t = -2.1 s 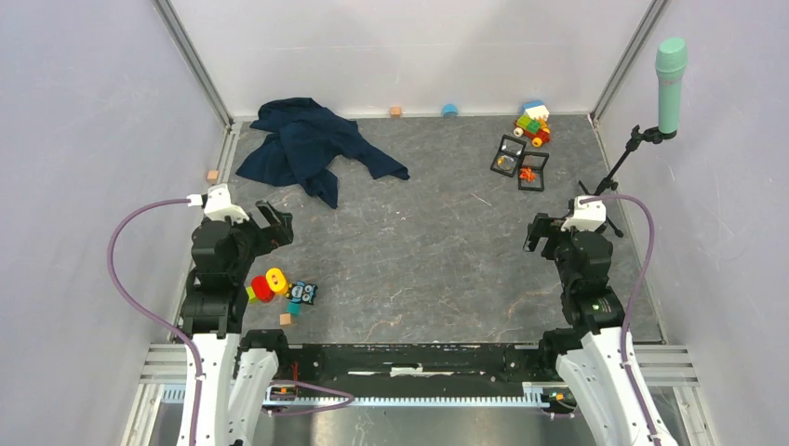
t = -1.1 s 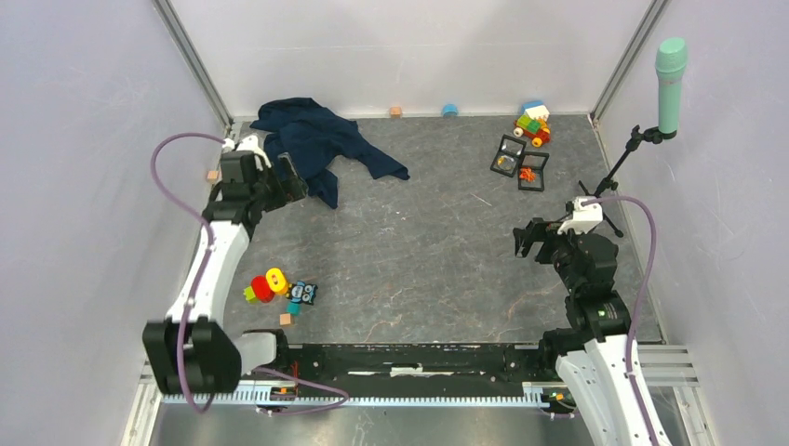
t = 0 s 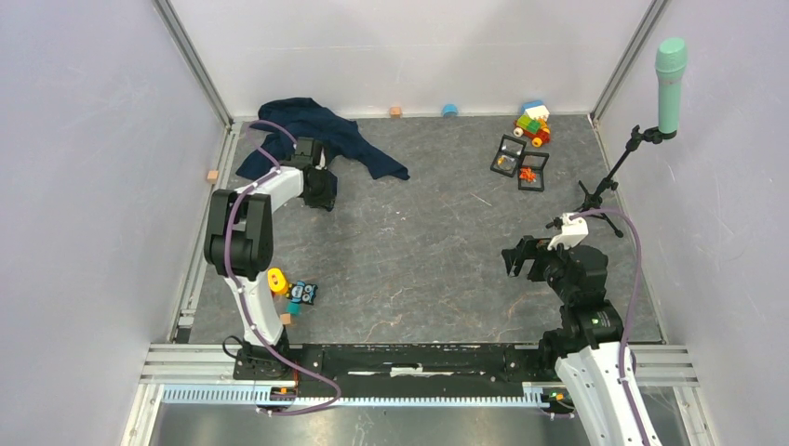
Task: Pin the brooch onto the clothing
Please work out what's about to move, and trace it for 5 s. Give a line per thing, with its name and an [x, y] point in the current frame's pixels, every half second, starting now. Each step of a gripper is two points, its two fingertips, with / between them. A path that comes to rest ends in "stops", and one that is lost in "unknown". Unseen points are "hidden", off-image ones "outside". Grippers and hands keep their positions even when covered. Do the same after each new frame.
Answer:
navy T-shirt: [311, 148] [326, 159] [350, 200] [353, 202] [350, 196] [347, 189] [347, 180] [360, 171] [390, 172] [406, 191] [397, 204]
robot's left gripper: [326, 206]/[329, 205] [338, 133]/[338, 133] [363, 146]/[363, 146] [369, 140]/[369, 140] [359, 126]/[359, 126] [353, 121]/[353, 121] [348, 113]/[348, 113] [295, 84]/[295, 84] [239, 45]/[239, 45] [242, 87]/[242, 87] [203, 161]/[203, 161]
robot's right gripper: [502, 250]/[535, 249] [502, 254]/[534, 250] [484, 254]/[510, 240] [444, 276]/[462, 256] [407, 278]/[427, 258] [392, 244]/[416, 224] [388, 228]/[391, 225] [451, 157]/[451, 157] [554, 82]/[554, 82] [573, 98]/[573, 98] [623, 108]/[623, 108]

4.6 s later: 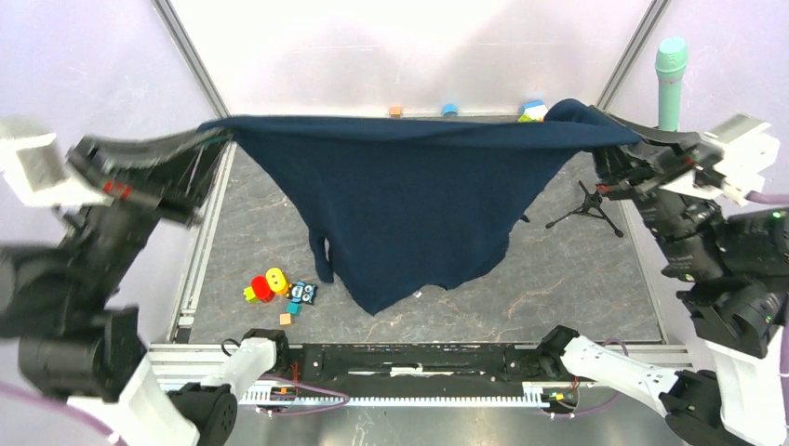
navy T-shirt: [411, 197] [391, 207] [377, 216] [384, 219] [383, 218] [383, 218] [383, 218] [383, 218] [383, 218] [383, 218] [389, 220]
robot's left gripper: [224, 116]/[224, 116] [213, 133]/[213, 133] [253, 85]/[258, 83] [272, 153]/[297, 139] [312, 199]/[339, 189] [305, 247]/[333, 236] [279, 276]/[301, 255] [265, 293]/[283, 269] [272, 290]/[282, 277] [277, 278]/[277, 278] [266, 275]/[266, 275]
robot's right gripper: [593, 102]/[593, 102] [603, 88]/[603, 88] [462, 65]/[465, 64] [423, 147]/[450, 131] [449, 173]/[480, 160] [485, 225]/[511, 218] [485, 227]/[509, 223] [489, 225]/[509, 223] [484, 208]/[497, 207] [479, 211]/[485, 210] [507, 211]/[507, 211]

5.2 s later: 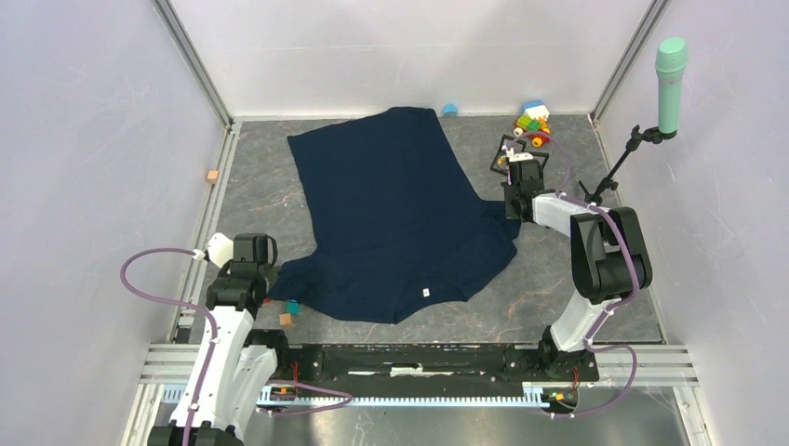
robot's left gripper: [264, 275]/[264, 275] [263, 272]/[263, 272] [240, 256]/[268, 231] [313, 219]/[341, 207] [339, 213]/[363, 202] [332, 205]/[355, 193] [332, 198]/[360, 191] [390, 242]/[418, 250] [388, 289]/[417, 298] [372, 295]/[401, 299] [350, 302]/[380, 304]
robot's right gripper: [518, 210]/[518, 210] [526, 196]/[529, 195] [513, 195]/[545, 187] [454, 256]/[474, 247] [430, 290]/[442, 282] [430, 297]/[442, 289] [442, 287]/[468, 274] [502, 244]/[525, 244] [521, 236]/[539, 239] [517, 230]/[529, 231] [532, 227]/[532, 227]

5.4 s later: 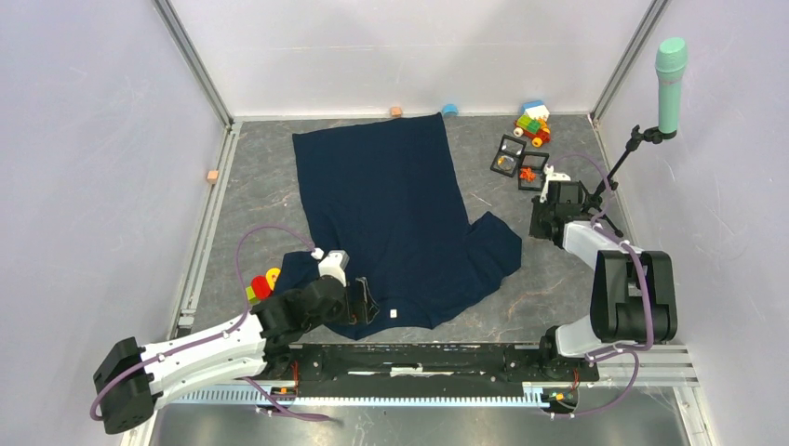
robot's left gripper: [347, 304]/[376, 306] [361, 295]/[391, 299] [368, 295]/[397, 300] [368, 295]/[397, 299] [368, 295]/[397, 299] [368, 296]/[397, 300] [370, 232]/[400, 242] [331, 213]/[362, 215] [312, 210]/[346, 213] [317, 215]/[350, 218] [321, 216]/[353, 219]
robot's right gripper: [533, 228]/[539, 229] [515, 244]/[528, 244] [508, 255]/[518, 255] [514, 255]/[524, 255] [519, 256]/[519, 256] [528, 252]/[535, 252] [515, 217]/[546, 215] [503, 183]/[534, 181] [499, 176]/[517, 174] [494, 159]/[516, 155] [492, 156]/[514, 152]

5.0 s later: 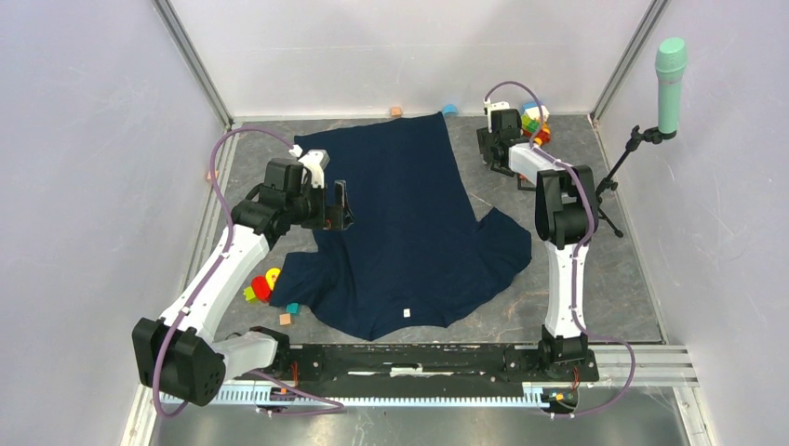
robot's left gripper: [321, 216]/[352, 219] [322, 216]/[354, 219] [323, 216]/[354, 219] [323, 216]/[354, 219] [335, 218]/[363, 222] [369, 245]/[390, 241] [399, 269]/[411, 267] [401, 274]/[406, 273] [405, 275]/[405, 275] [404, 269]/[404, 269] [392, 271]/[392, 271]
robot's right gripper: [492, 156]/[514, 151] [496, 163]/[515, 160] [498, 173]/[513, 171] [495, 174]/[509, 173] [474, 186]/[488, 181] [425, 248]/[436, 237] [405, 273]/[414, 259] [402, 280]/[411, 265] [401, 281]/[410, 267] [397, 279]/[415, 250] [392, 277]/[402, 259]

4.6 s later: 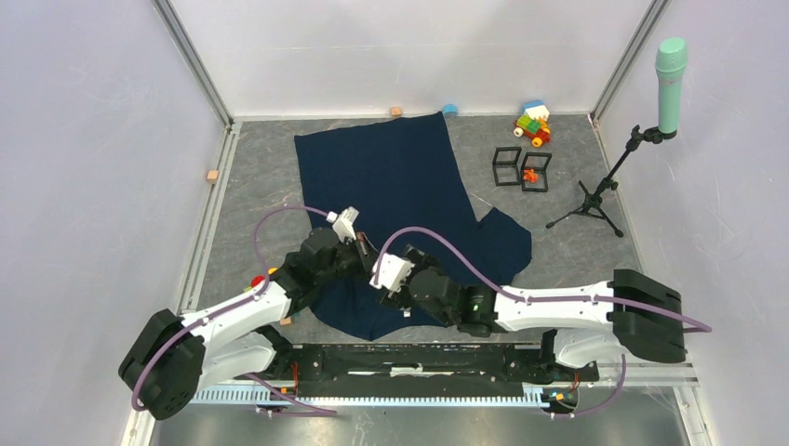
round brooch: hidden hidden hidden hidden [406, 263] [402, 271] [401, 271] [403, 273] [402, 284] [404, 294] [407, 289]
robot's left gripper: [399, 266]/[399, 266] [391, 268]/[391, 268] [388, 267]/[391, 263] [360, 262]/[380, 255] [381, 269]/[394, 277] [393, 272]/[396, 277] [397, 275]/[398, 277] [398, 277]/[398, 277] [396, 285]/[396, 285] [399, 296]/[399, 296] [401, 298]/[401, 298]
robot's right gripper: [390, 283]/[407, 253] [393, 276]/[401, 261] [400, 264]/[400, 264] [420, 250]/[420, 250] [403, 271]/[403, 271] [398, 279]/[398, 279] [397, 283]/[397, 283] [398, 289]/[398, 279] [414, 279]/[417, 257] [408, 288]/[408, 280] [405, 289]/[405, 287]

